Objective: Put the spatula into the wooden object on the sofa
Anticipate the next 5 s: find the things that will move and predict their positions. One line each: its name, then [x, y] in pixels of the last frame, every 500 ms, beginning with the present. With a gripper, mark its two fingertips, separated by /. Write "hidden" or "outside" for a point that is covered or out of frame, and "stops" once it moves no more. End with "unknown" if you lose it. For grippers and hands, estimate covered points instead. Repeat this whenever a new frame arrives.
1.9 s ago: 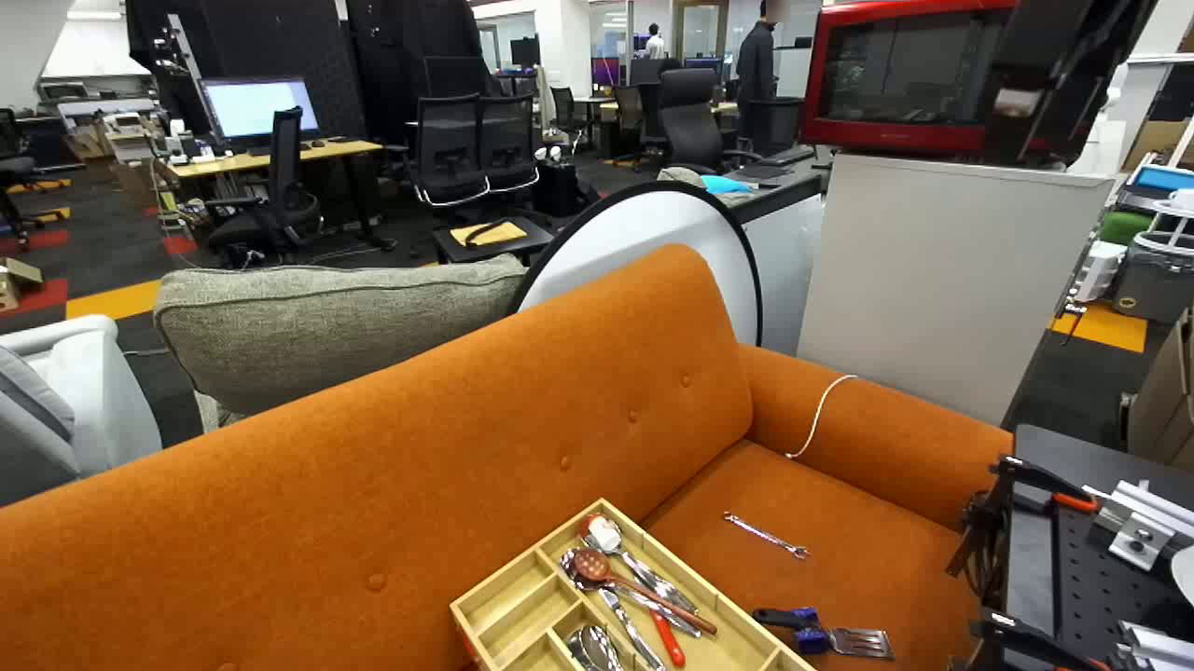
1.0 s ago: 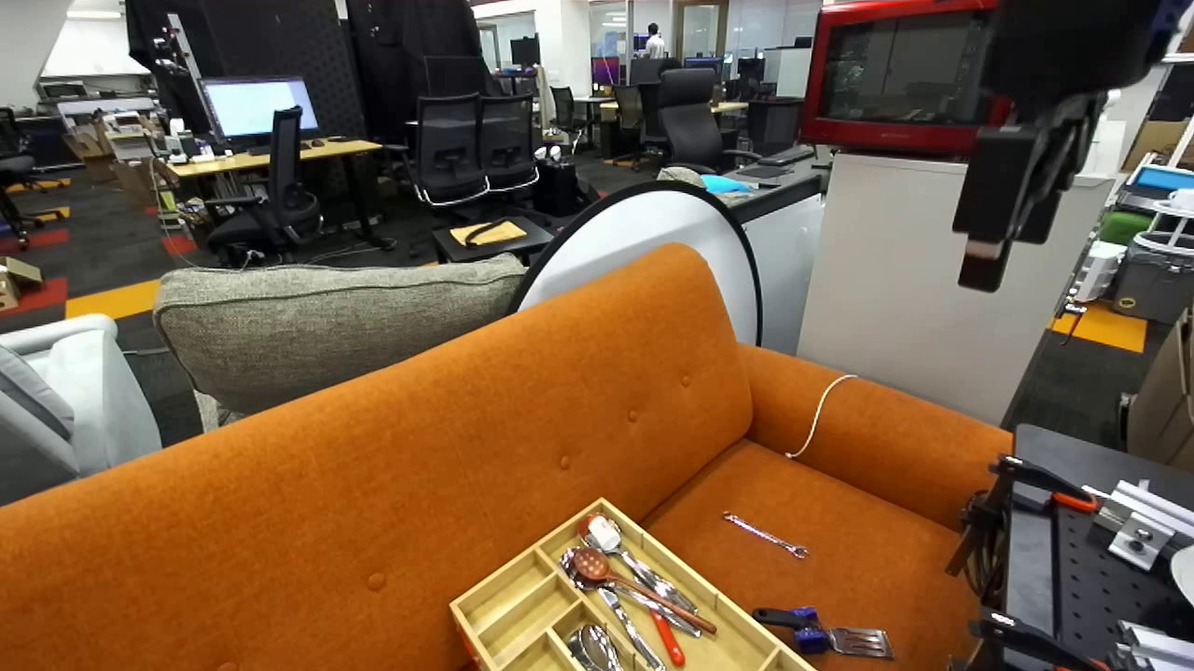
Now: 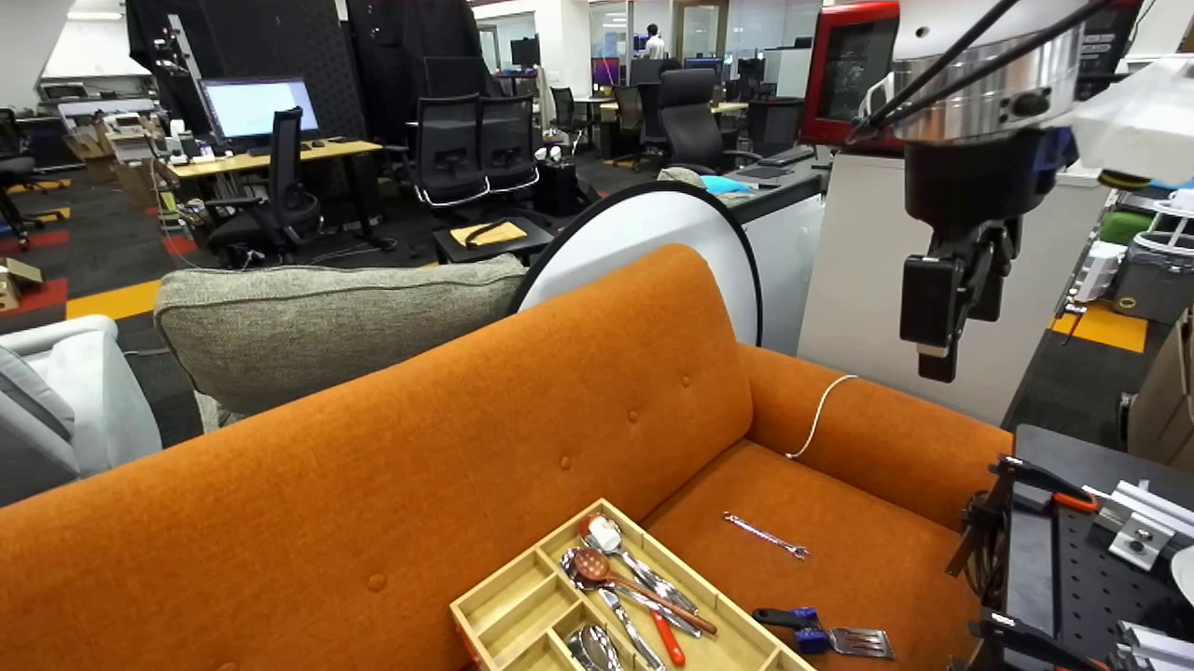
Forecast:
gripper: [979, 321]/[939, 376] [942, 366]/[911, 427] [902, 431]/[894, 501] [885, 433]/[877, 502] [880, 438]/[872, 506] [823, 480]/[824, 540] [812, 500]/[821, 558] [813, 499]/[822, 557] [793, 513]/[802, 569] [780, 562]/[796, 615] [776, 563]/[791, 615]

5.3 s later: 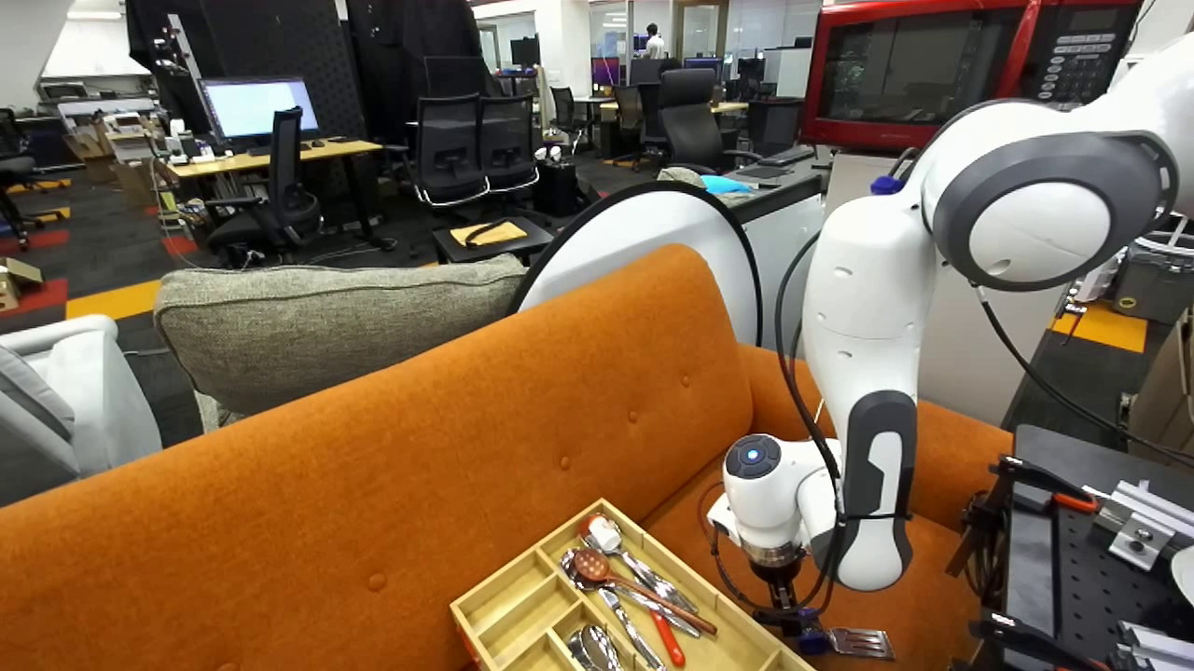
metal spatula with black and blue handle: [821, 632] [820, 633] [819, 634] [804, 600] [790, 566] [767, 527] [719, 481] [710, 512] [702, 543] [684, 553] [663, 556]
gripper: [776, 575]/[791, 628] [779, 590]/[794, 642] [767, 612]/[779, 650] [773, 624]/[778, 639] [774, 589]/[778, 604] [744, 507]/[746, 523] [688, 455]/[689, 473] [662, 501]/[668, 521] [656, 527]/[667, 545] [665, 551]/[679, 567] [662, 556]/[677, 571]

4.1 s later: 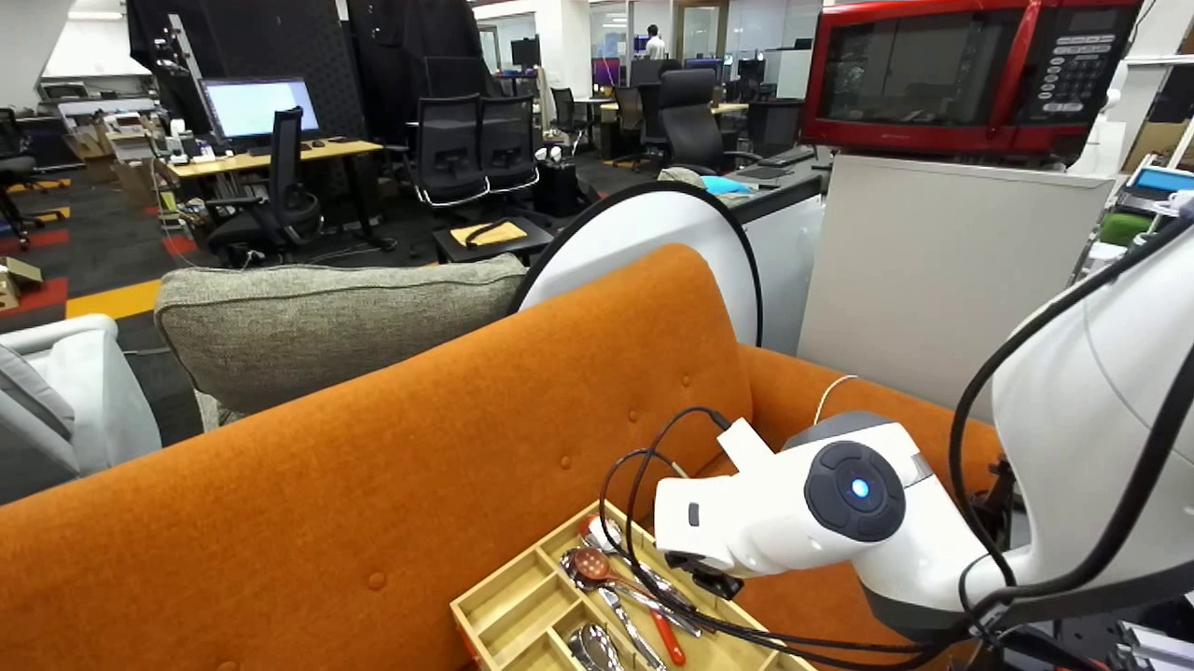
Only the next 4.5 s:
metal spatula with black and blue handle: [700, 552] [679, 554] [658, 556] [644, 569] [641, 594] [656, 611] stops
gripper: [661, 540]/[674, 557] [664, 551]/[679, 567] [653, 561]/[669, 575] [635, 599]/[653, 605] [635, 626]/[653, 622] [677, 657]/[692, 645] [675, 640]/[695, 623] [635, 618]/[683, 588] [624, 547]/[680, 533] [675, 511]/[732, 514]

